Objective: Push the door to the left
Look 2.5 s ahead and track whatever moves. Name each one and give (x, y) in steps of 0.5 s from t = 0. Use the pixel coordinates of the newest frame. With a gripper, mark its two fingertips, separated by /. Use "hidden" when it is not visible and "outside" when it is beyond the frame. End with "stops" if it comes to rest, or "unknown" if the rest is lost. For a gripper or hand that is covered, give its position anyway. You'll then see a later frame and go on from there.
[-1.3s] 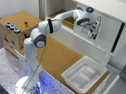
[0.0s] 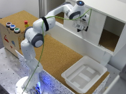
white sliding cabinet door: (83, 21) (78, 18) (71, 15) (65, 13) (63, 12) (63, 12)
gripper: (81, 25)/(79, 24) (75, 22)/(73, 21) (68, 18)/(66, 18) (63, 16)/(61, 15) (61, 15)/(59, 14) (59, 15)/(53, 14)

